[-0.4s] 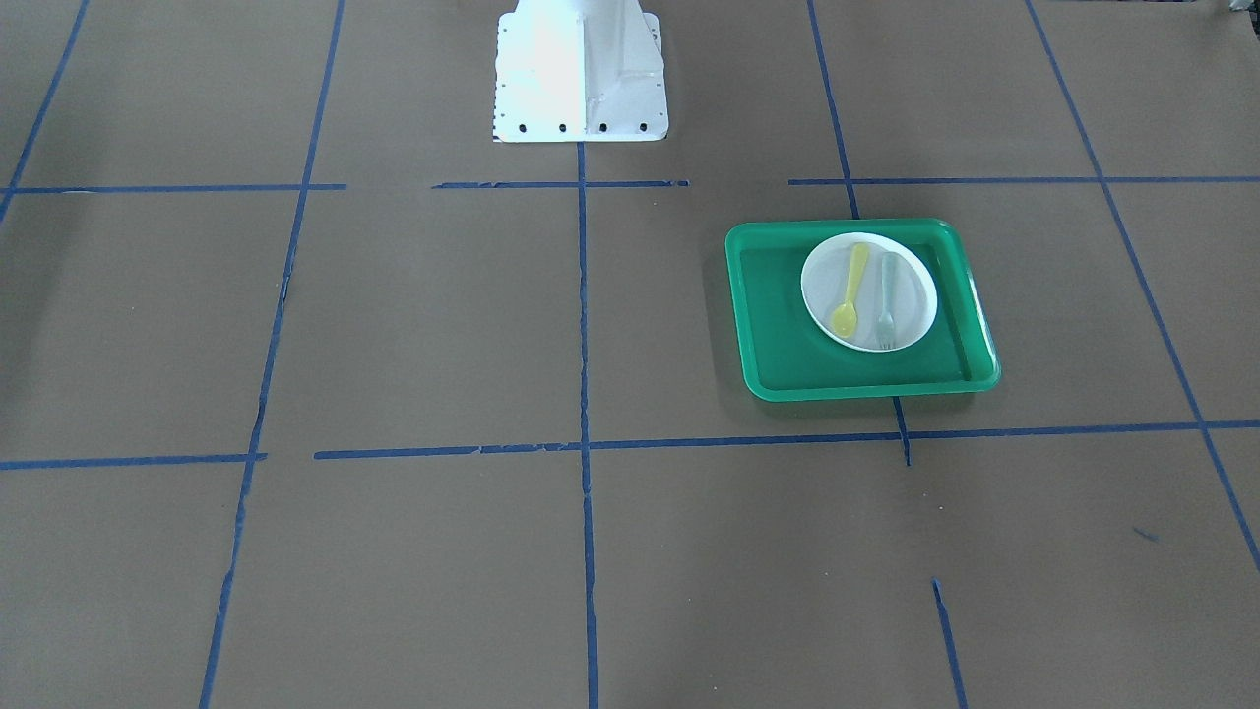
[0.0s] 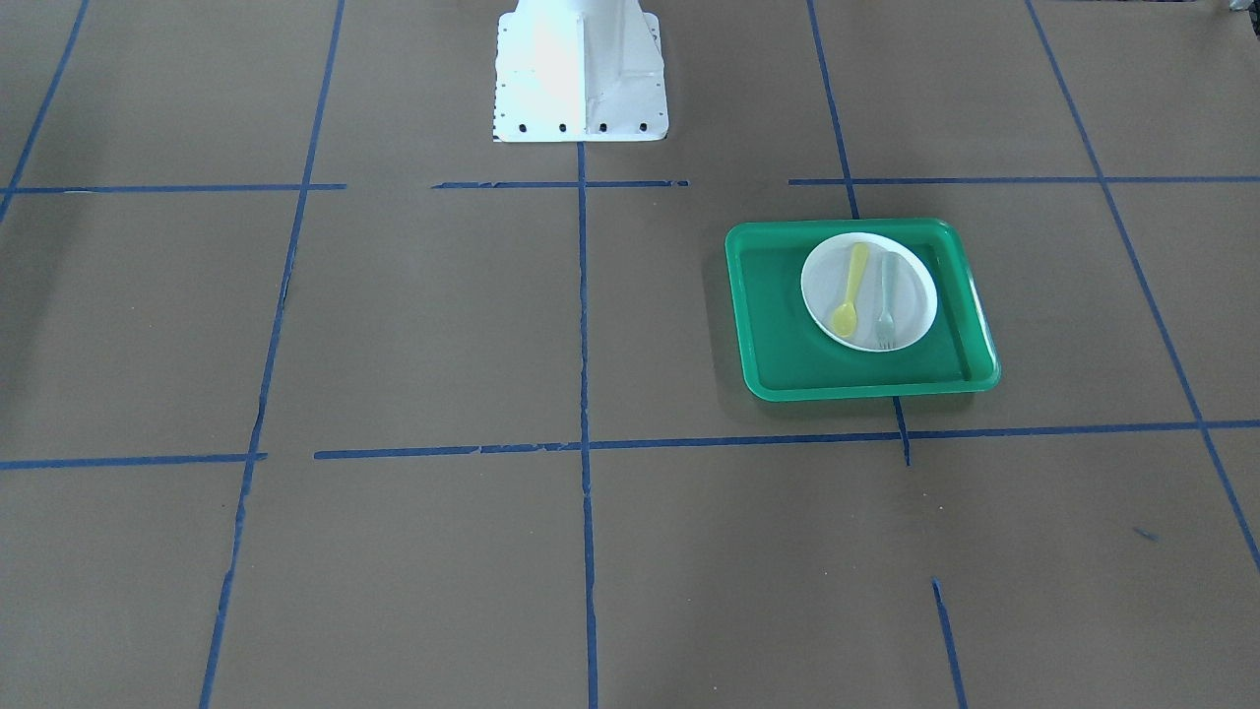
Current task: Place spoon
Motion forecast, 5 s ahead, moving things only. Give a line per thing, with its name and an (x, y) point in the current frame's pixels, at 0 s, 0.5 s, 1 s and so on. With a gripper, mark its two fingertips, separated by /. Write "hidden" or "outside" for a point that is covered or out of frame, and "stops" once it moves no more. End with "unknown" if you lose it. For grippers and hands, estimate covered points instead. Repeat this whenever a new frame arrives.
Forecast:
robot's left gripper: outside outside (1137, 341)/(1054, 316) (958, 325)/(889, 300) (912, 320)/(849, 299) (892, 315)/(837, 296) (879, 311)/(831, 294) (873, 310)/(833, 295) (864, 308)/(837, 298) (854, 303)/(845, 300) (855, 278)/(845, 276)

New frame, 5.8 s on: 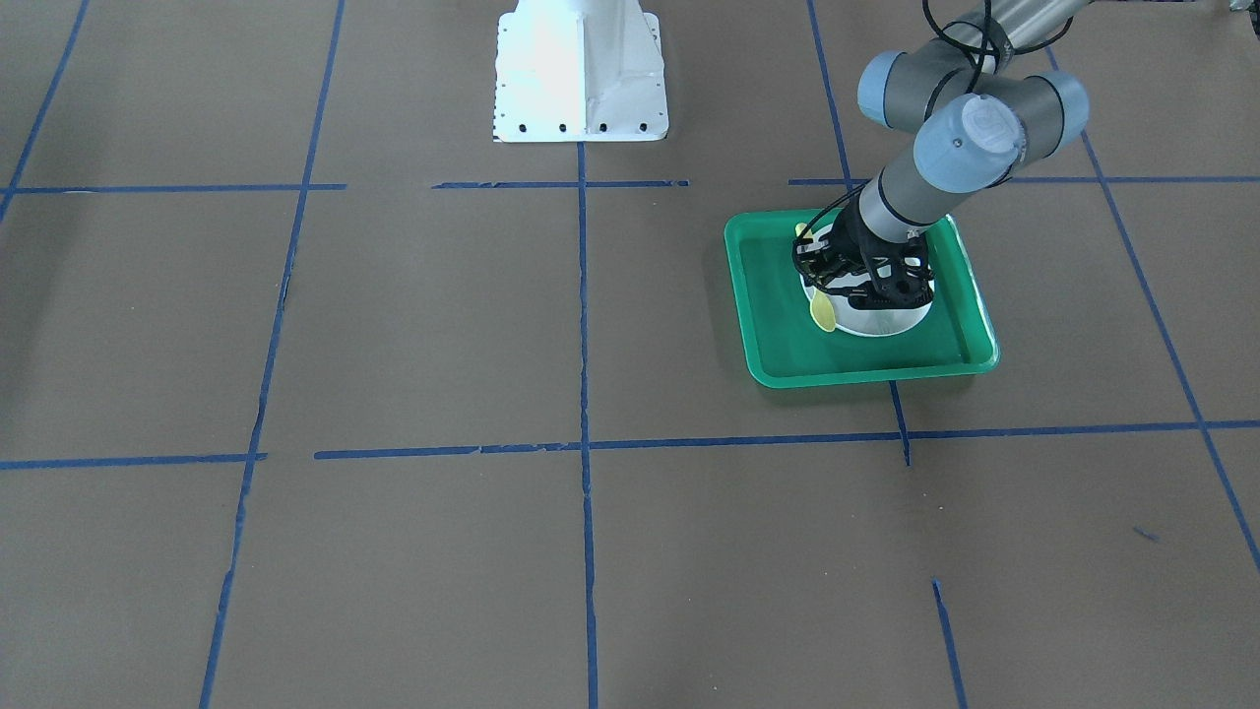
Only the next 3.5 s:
yellow plastic spoon: (815, 286) (804, 306) (794, 322) stops
robot's left gripper: (815, 289)/(805, 289) (794, 315)/(784, 315) (794, 323)/(785, 324) (821, 330)/(785, 331) (988, 356)/(941, 354) outside/(1247, 329) outside outside

